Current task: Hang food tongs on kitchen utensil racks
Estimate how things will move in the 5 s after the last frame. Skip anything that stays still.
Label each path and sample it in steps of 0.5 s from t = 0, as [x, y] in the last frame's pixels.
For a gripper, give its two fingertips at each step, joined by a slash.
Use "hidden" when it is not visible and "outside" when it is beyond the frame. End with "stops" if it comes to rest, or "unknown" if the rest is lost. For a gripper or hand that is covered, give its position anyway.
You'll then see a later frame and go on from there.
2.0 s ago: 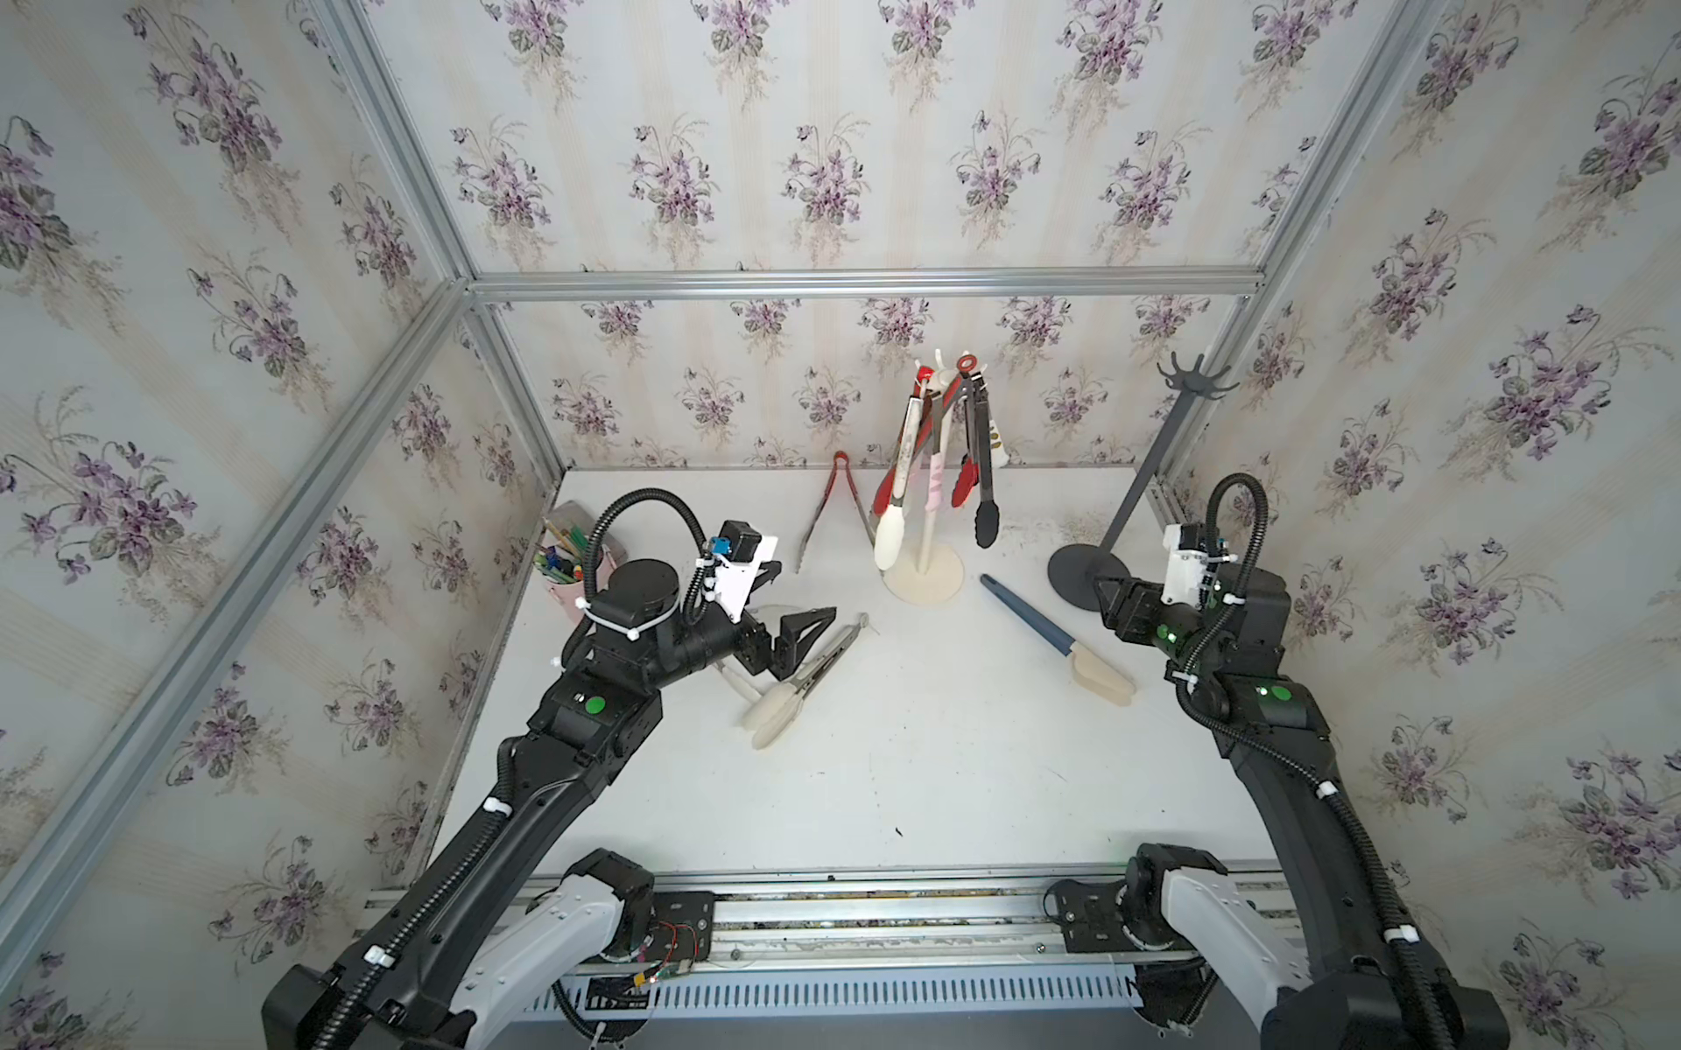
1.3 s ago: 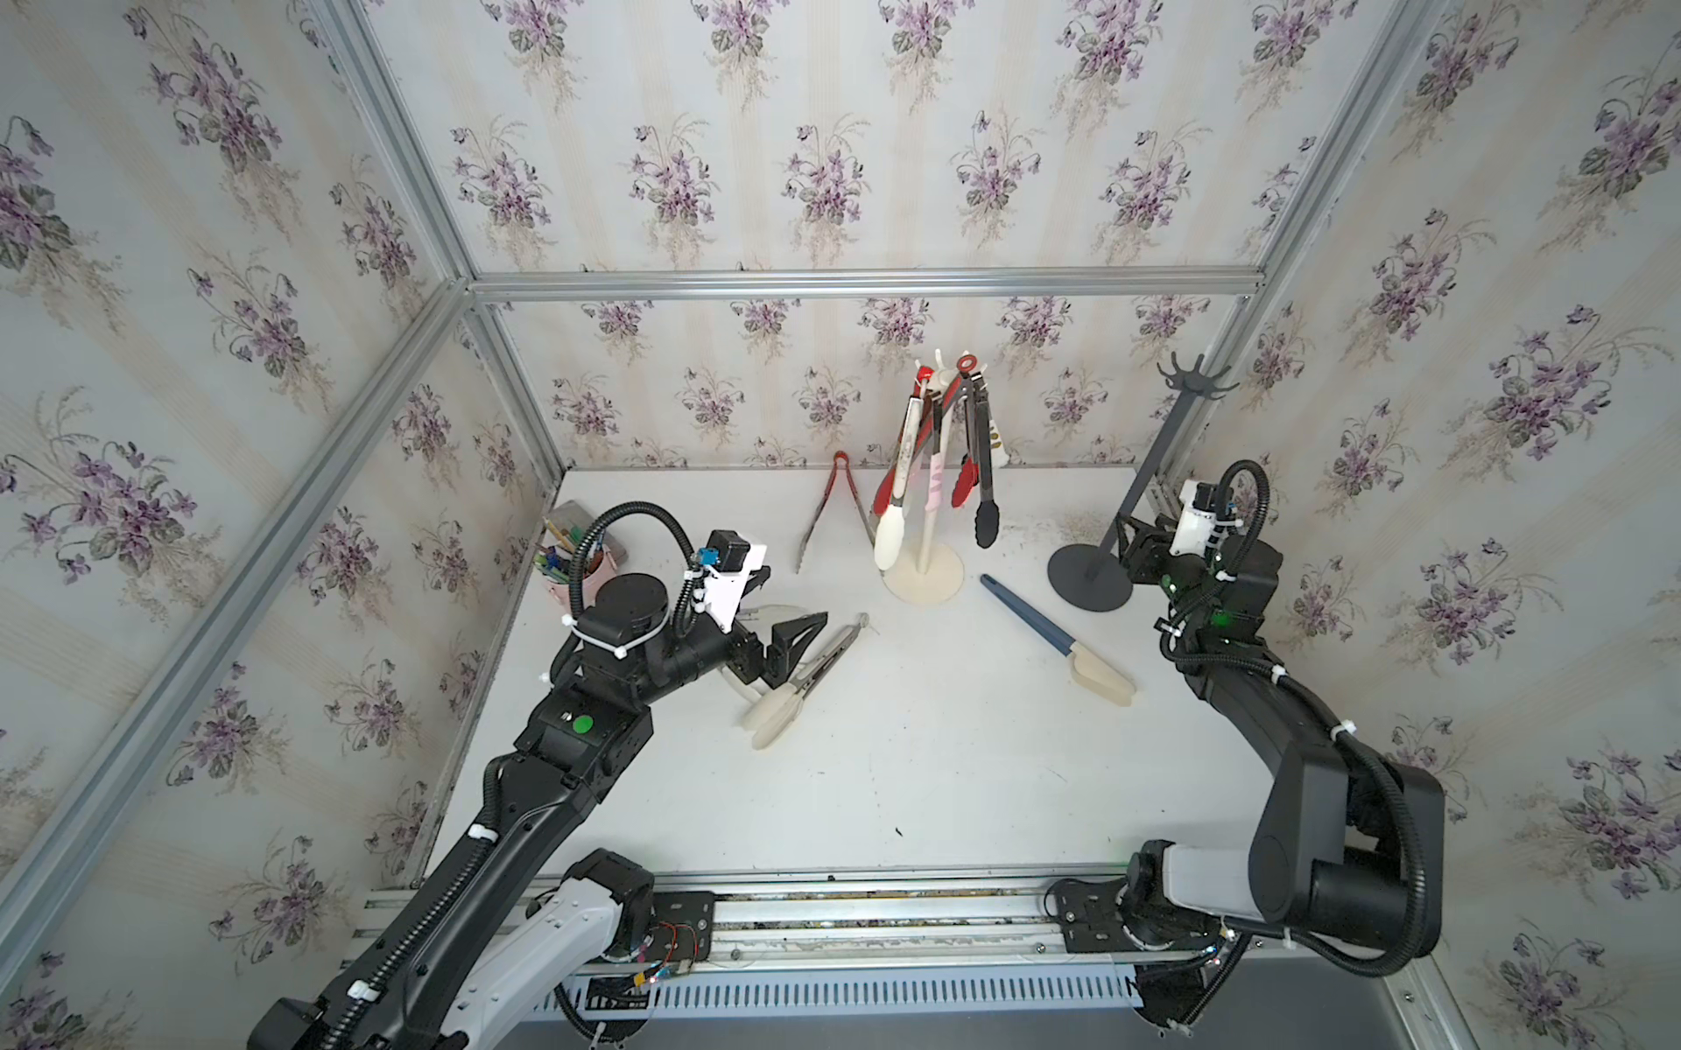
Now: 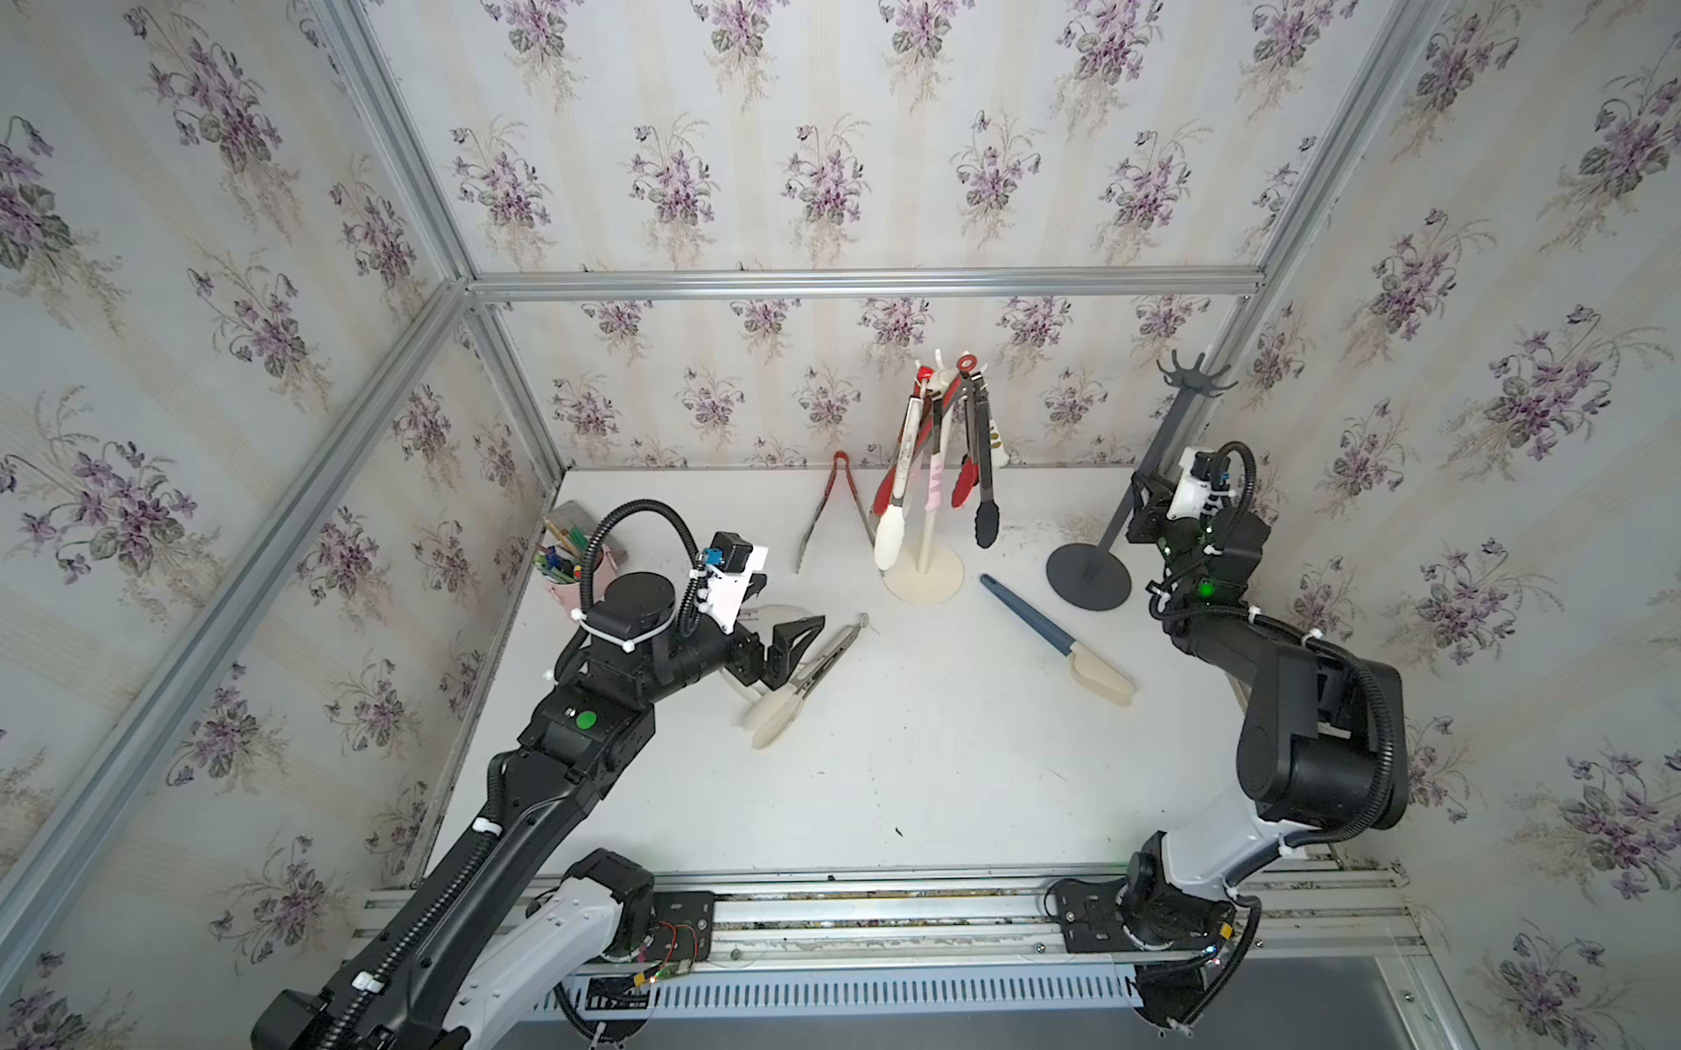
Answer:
dark grey utensil rack: [1135, 491] [1135, 491] [1112, 482] [1081, 474] [1100, 473] [1068, 540] [1023, 581] [990, 592] stops
robot's left gripper: [767, 579]/[822, 621] [767, 580]/[822, 621] [766, 583]/[821, 623] [762, 586]/[818, 628] [759, 592]/[815, 633] [758, 599]/[814, 636] [758, 611]/[813, 646] [756, 622]/[811, 656] [759, 622]/[814, 654] [766, 614]/[821, 646] [773, 607]/[826, 639]
robot's right gripper: [1135, 474]/[1148, 474] [1130, 465]/[1146, 465] [1116, 457]/[1126, 457] [1077, 452]/[1088, 451] [1110, 437]/[1122, 435] [1078, 509]/[1090, 507] [1014, 565]/[1025, 561] [972, 571]/[982, 565] [967, 578]/[977, 572] [966, 585]/[1002, 565] [1051, 574]/[1095, 559]

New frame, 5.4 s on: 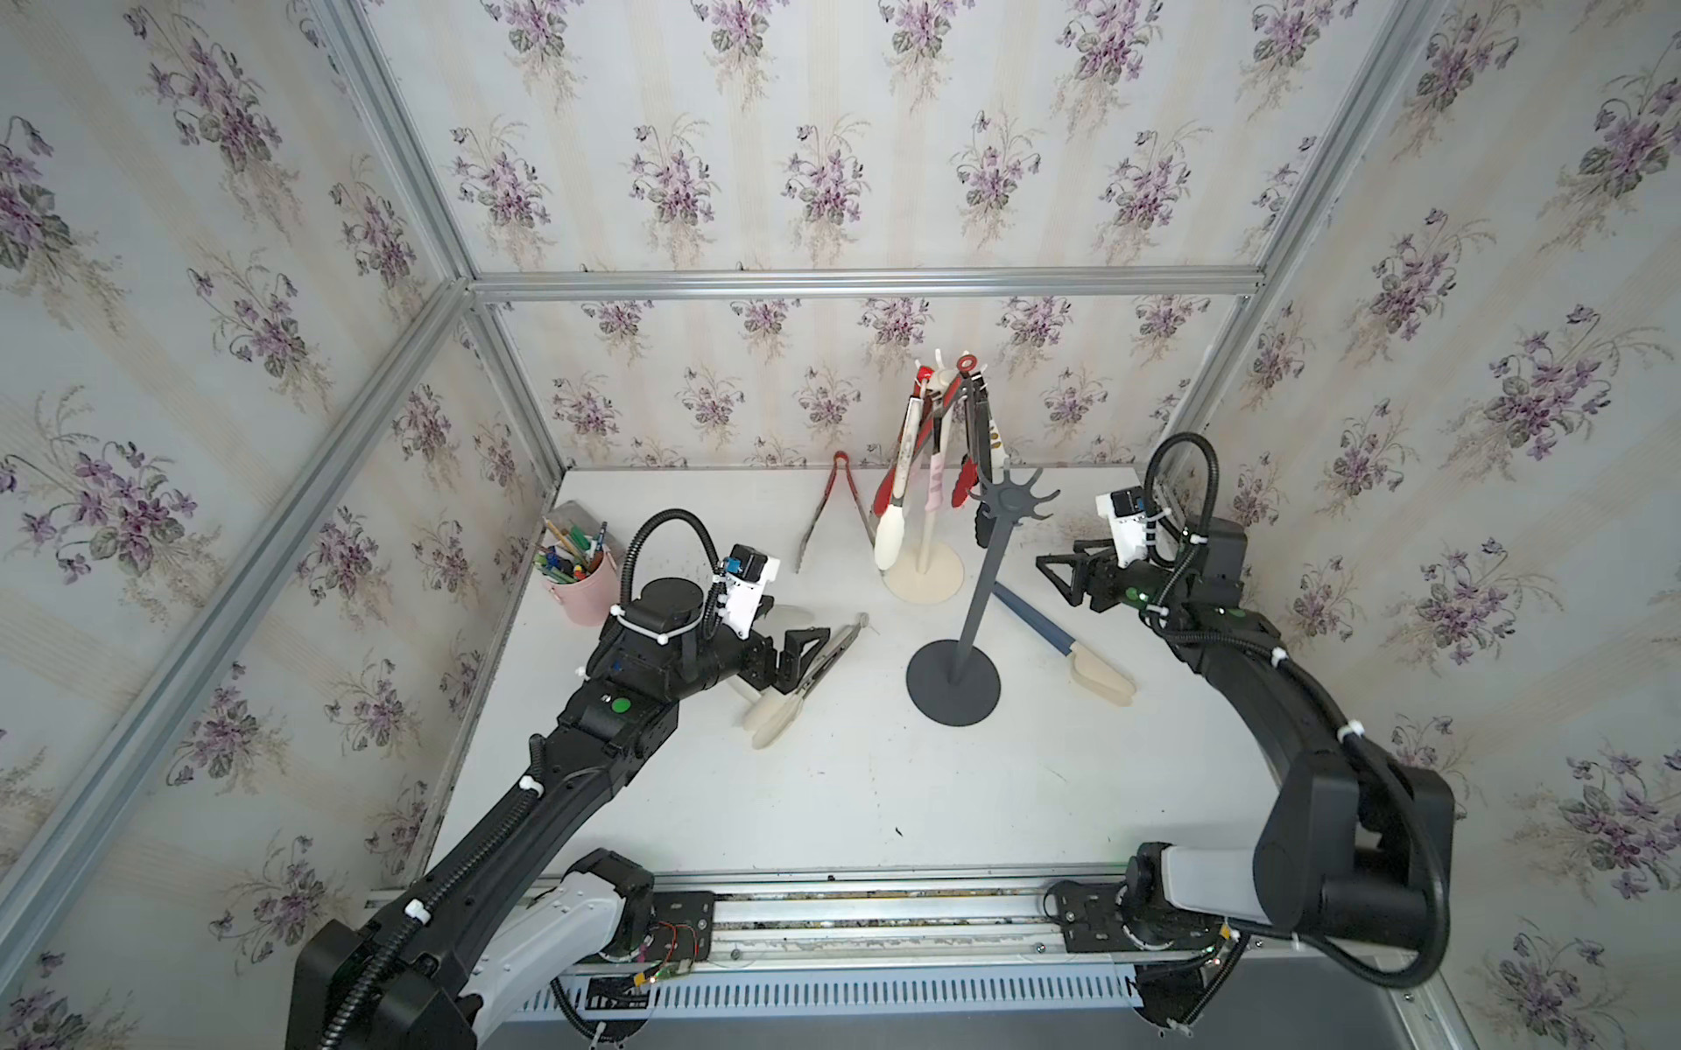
robot's right gripper: [1040, 561]/[1074, 547] [1029, 599]/[1053, 596] [1029, 623]/[1047, 622] [1027, 641]/[1043, 640] [1053, 597]/[1082, 598] [1051, 631]/[1088, 626] [1063, 631]/[1092, 623] [1073, 616]/[1085, 613] [1070, 616]/[1076, 615] [1047, 624]/[1068, 622] [1029, 633]/[1050, 631]

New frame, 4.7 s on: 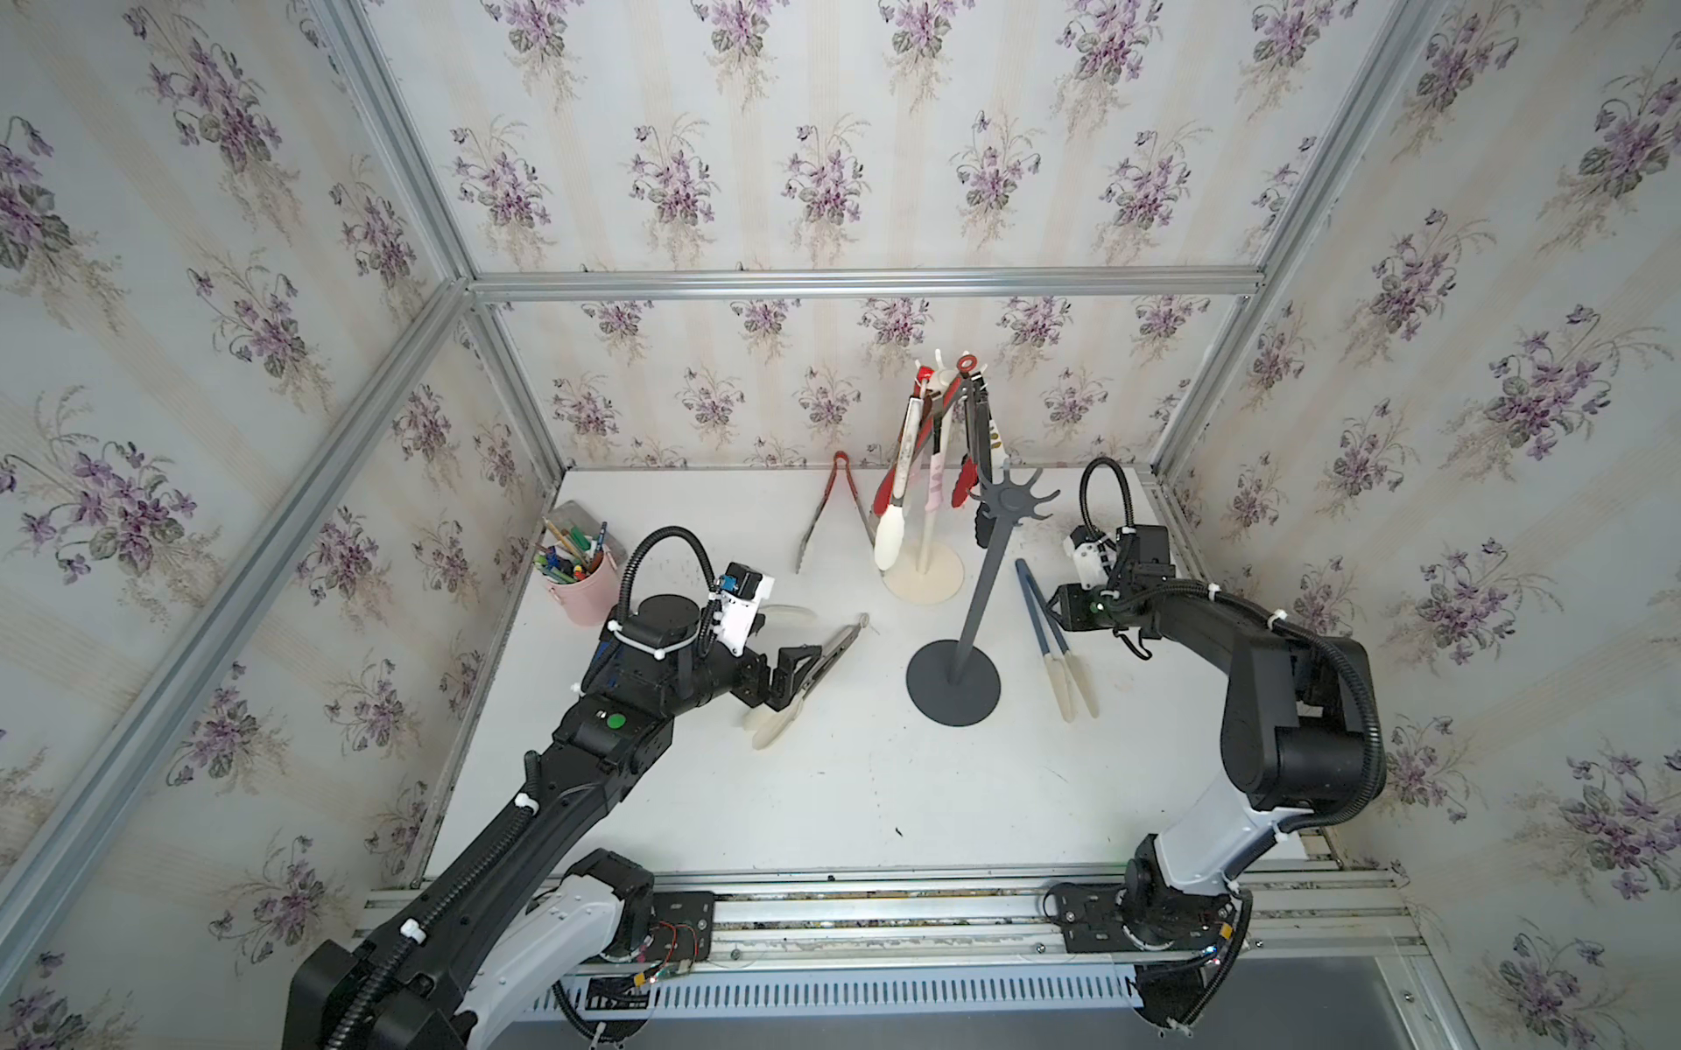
blue tongs with cream tips: [1056, 640] [1056, 640] [1056, 640] [1070, 612] [1093, 564] [1106, 493] [1087, 499] [1090, 514] stops
robot's right gripper: [1047, 608]/[1069, 606] [1032, 647]/[1051, 646] [1037, 649]/[1049, 648] [1046, 645]/[1050, 645] [1080, 571]/[1084, 570] [1095, 515]/[1098, 513] [1081, 523]/[1084, 520] [1082, 542]/[1085, 539] stops

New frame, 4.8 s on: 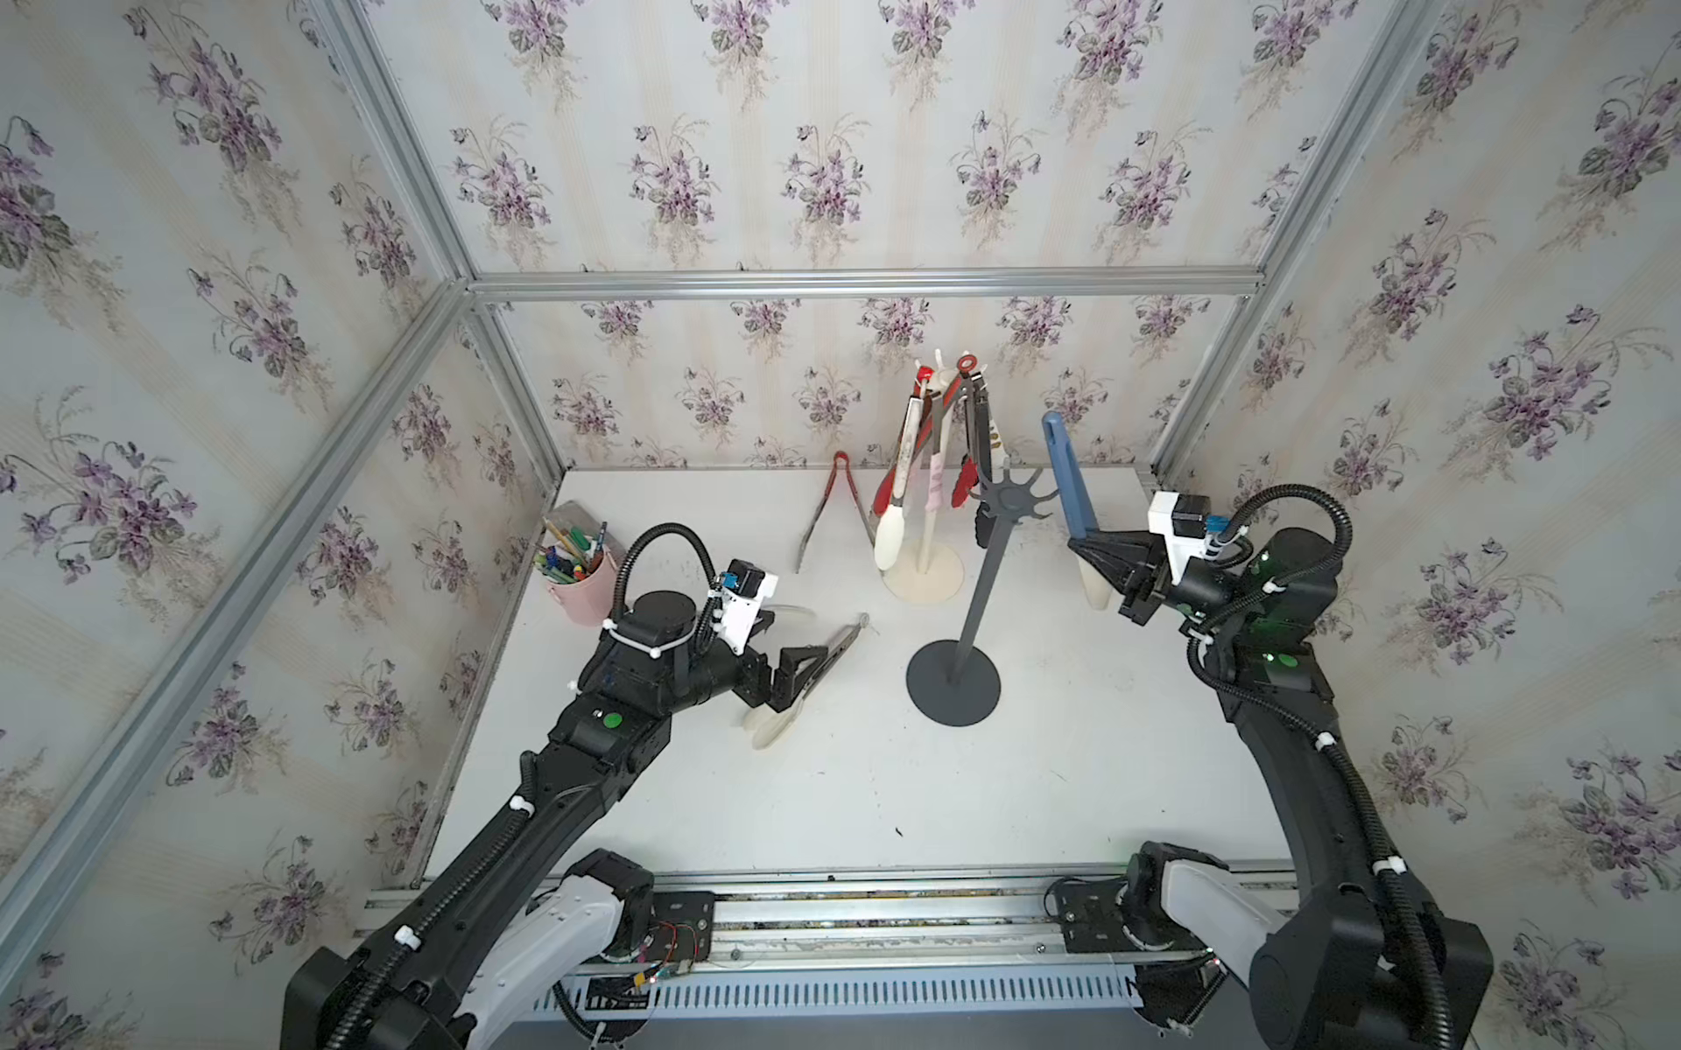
blue tongs with cream tips: [1080, 512] [1077, 516] [1064, 528] [1061, 539] [1062, 547] [1063, 555] [1062, 532] [1056, 520] [1044, 528] [1032, 540] [1035, 542]
robot's left gripper: [774, 617]/[825, 653] [776, 618]/[826, 653] [777, 618]/[827, 654] [777, 618]/[827, 654] [779, 615]/[829, 651] [780, 613]/[830, 648] [783, 610]/[832, 645] [783, 611]/[832, 645] [790, 610]/[839, 644] [796, 608]/[844, 644] [842, 503]/[896, 543]
robot's right gripper: [1072, 539]/[1075, 535] [1072, 544]/[1073, 539] [1062, 555]/[1063, 551] [1057, 568]/[1058, 564] [1051, 581]/[1054, 574] [1056, 566]/[1057, 563] [1066, 540]/[1067, 536] [1045, 529]/[1046, 526] [1038, 536]/[1039, 532] [1021, 551]/[1022, 547] [1032, 548]/[1032, 544]

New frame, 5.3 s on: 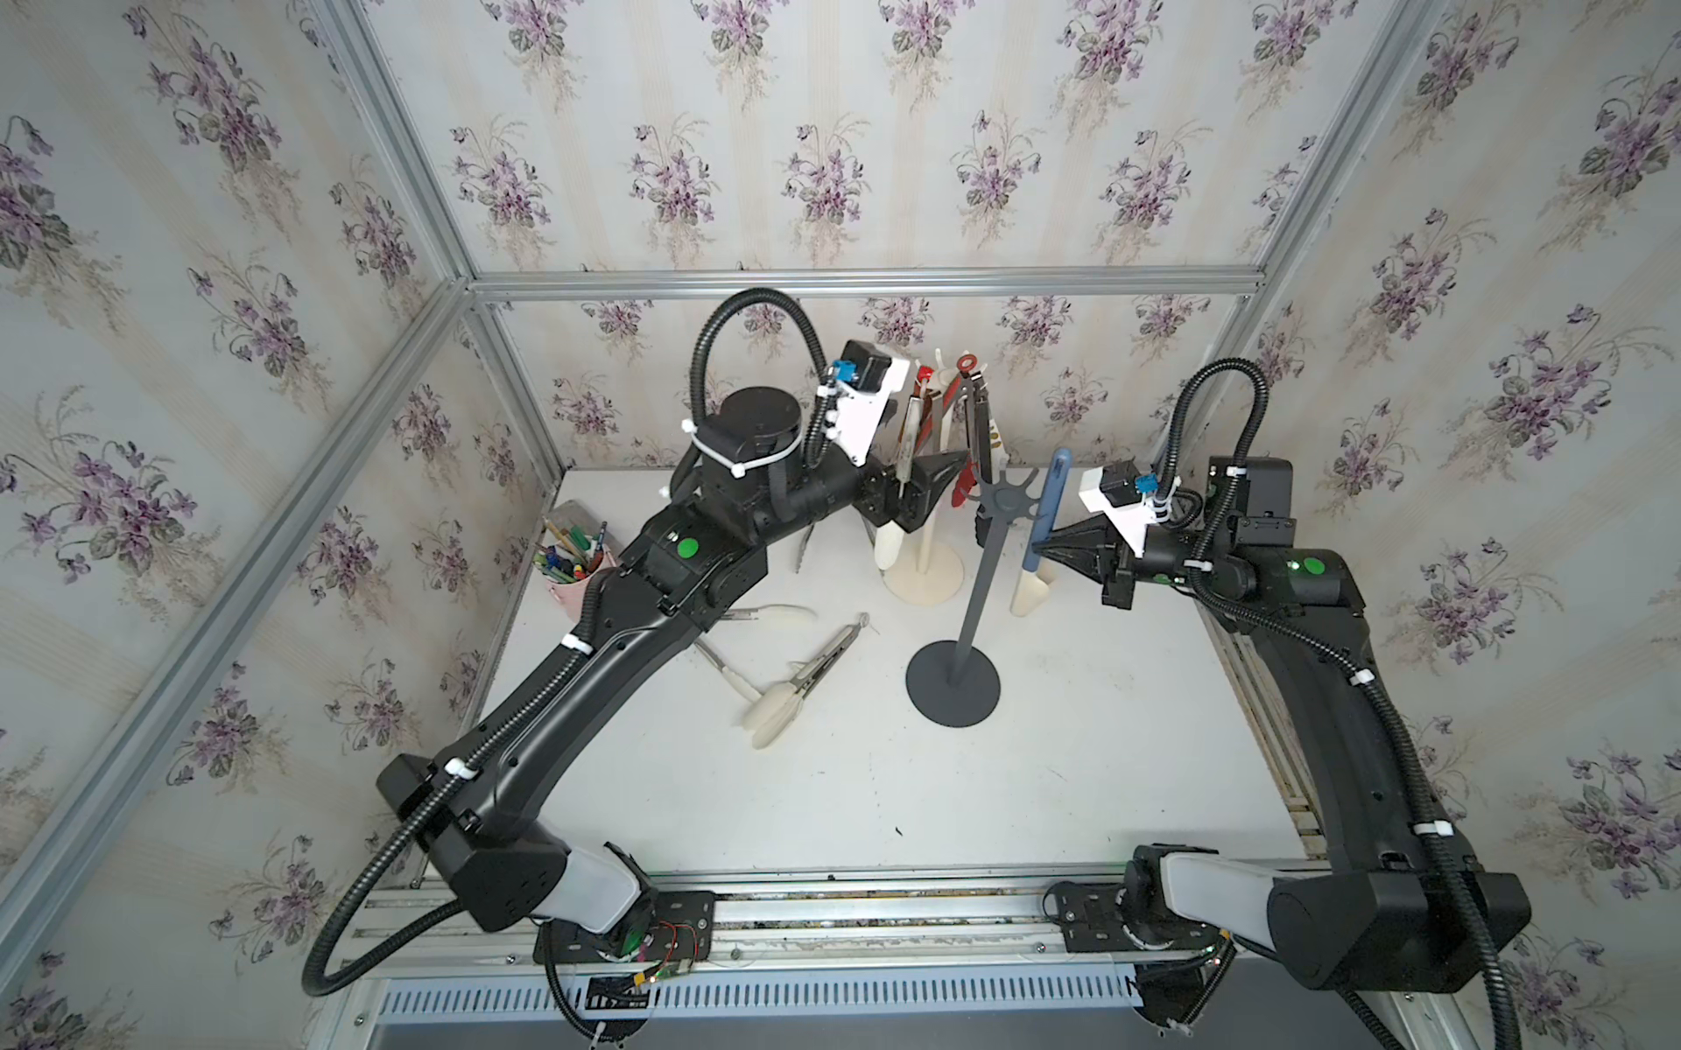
blue tongs with cream tips: [1040, 535] [1040, 538] [1040, 542] [1040, 546] [1040, 552] [1040, 557] [1035, 566] [1011, 586] [1008, 584] [1016, 573] [1030, 574]
robot's left gripper: [898, 407]/[966, 457] [1007, 398]/[1074, 471] [1002, 403]/[1066, 475] [986, 393]/[1053, 462] [980, 404]/[1047, 472] [968, 399]/[1040, 465] [968, 412]/[1038, 478] [968, 420]/[1037, 485] [968, 405]/[1040, 470] [914, 373]/[998, 432] [808, 442]/[896, 488]
robot's right gripper: [1035, 545]/[1036, 541] [1035, 547]/[1036, 543] [1034, 548]/[1035, 544] [1033, 554]/[1034, 550] [1032, 561]/[1033, 558] [1035, 554]/[1036, 550] [1028, 572]/[1029, 568] [1026, 578]/[1031, 559] [1025, 571]/[1037, 537] [1033, 551]/[1065, 508] [1048, 562]/[1092, 524]

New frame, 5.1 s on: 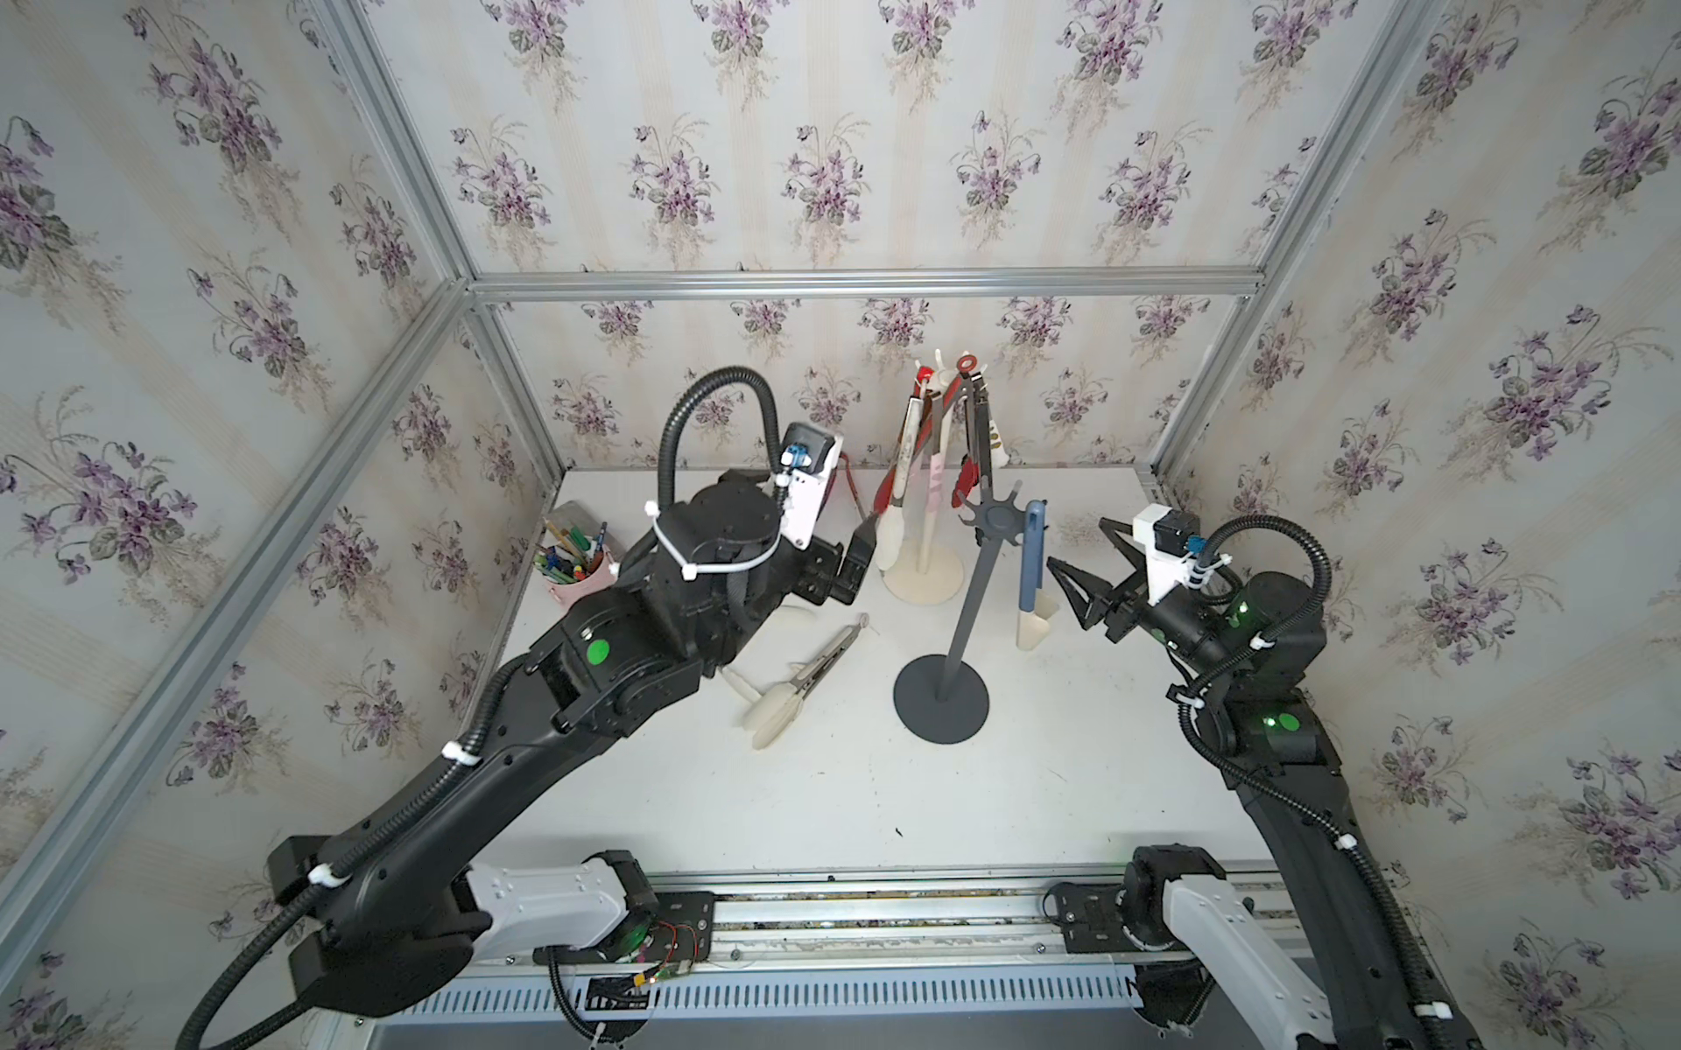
robot's left gripper: [784, 474]/[872, 517] [740, 615]/[817, 644] [766, 650]/[821, 671] [800, 653]/[836, 670] [801, 664]/[825, 676] [805, 665]/[823, 674] [809, 663]/[822, 670] [816, 665]/[823, 668] [798, 649]/[837, 664] [814, 665]/[848, 672] [826, 674]/[841, 678]
robot's right gripper: [1052, 559]/[1100, 523] [1069, 577]/[1130, 556] [1071, 603]/[1131, 589] [1070, 617]/[1130, 603] [1067, 626]/[1128, 609] [1065, 628]/[1126, 610] stops

